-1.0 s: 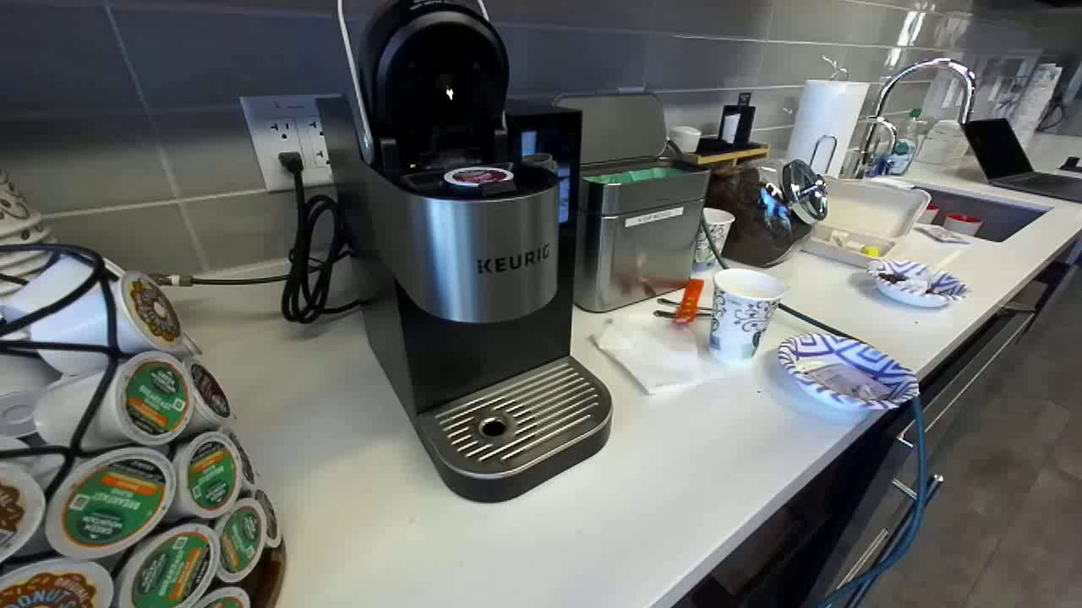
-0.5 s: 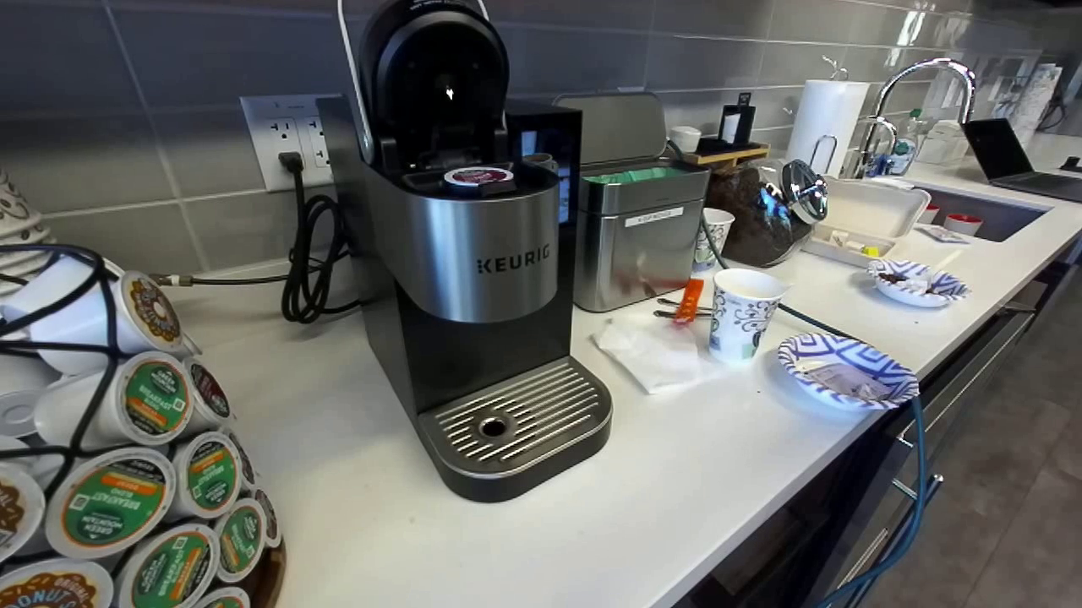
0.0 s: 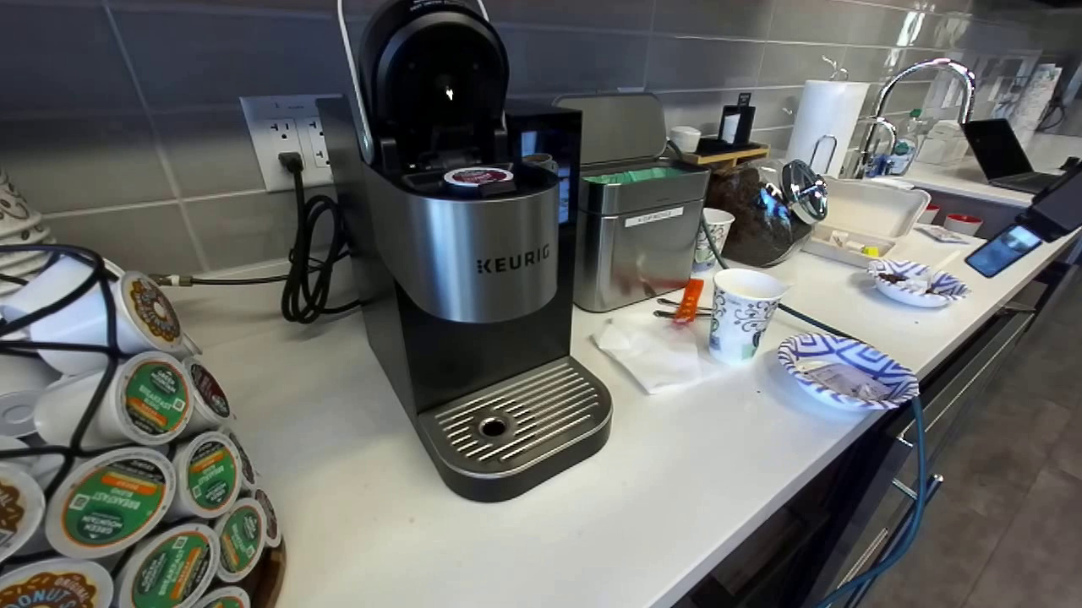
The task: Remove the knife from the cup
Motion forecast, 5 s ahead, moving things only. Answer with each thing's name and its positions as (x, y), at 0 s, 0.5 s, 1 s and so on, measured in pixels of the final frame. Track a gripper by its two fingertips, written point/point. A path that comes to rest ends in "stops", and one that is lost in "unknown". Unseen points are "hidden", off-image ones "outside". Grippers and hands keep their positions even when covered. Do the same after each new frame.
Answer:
gripper: (986, 266)/(984, 275) (868, 277)/(844, 299) (850, 259)/(811, 277) (845, 265)/(804, 282) (842, 274)/(800, 289) (822, 278)/(783, 295) (807, 275)/(773, 291) (797, 289)/(768, 303) (790, 288)/(762, 301) (785, 288)/(761, 299) (774, 290)/(769, 292)

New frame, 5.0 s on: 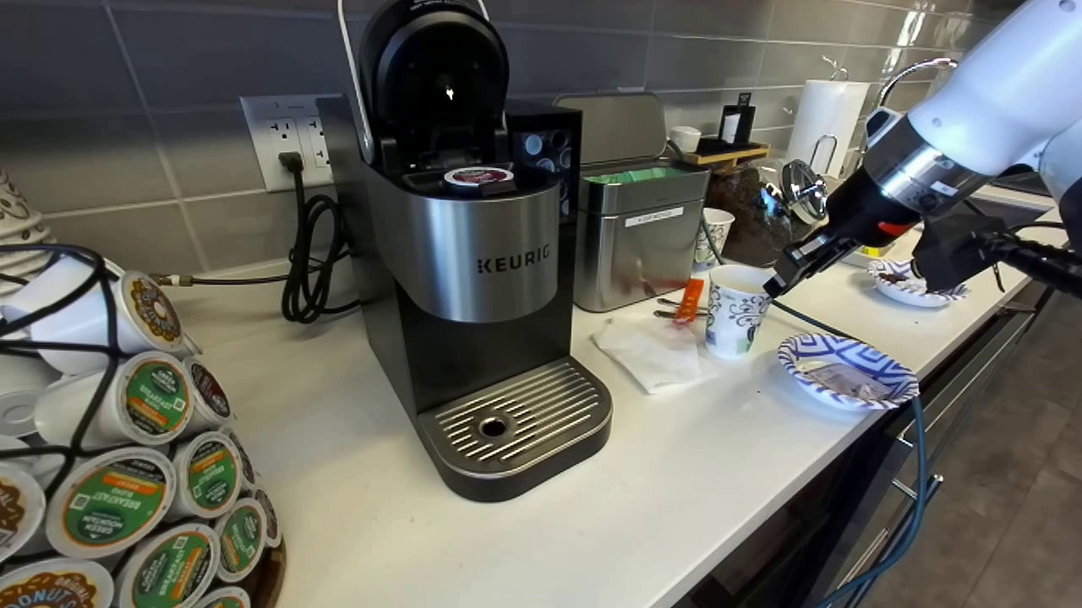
white plastic knife: (749, 306) (743, 301) (739, 262) (773, 211) (876, 181) (937, 168) (976, 174) (971, 176) (973, 205) (967, 240) (969, 252)
gripper: (774, 290)/(769, 292) (770, 286)/(765, 288) (767, 248)/(762, 250) (802, 188)/(797, 190) (922, 147)/(916, 150) (982, 143)/(974, 144) (1029, 152)/(1024, 149) (1025, 153)/(1020, 149) (1024, 181)/(1018, 177) (1007, 218)/(1000, 214) (1004, 233)/(996, 229)

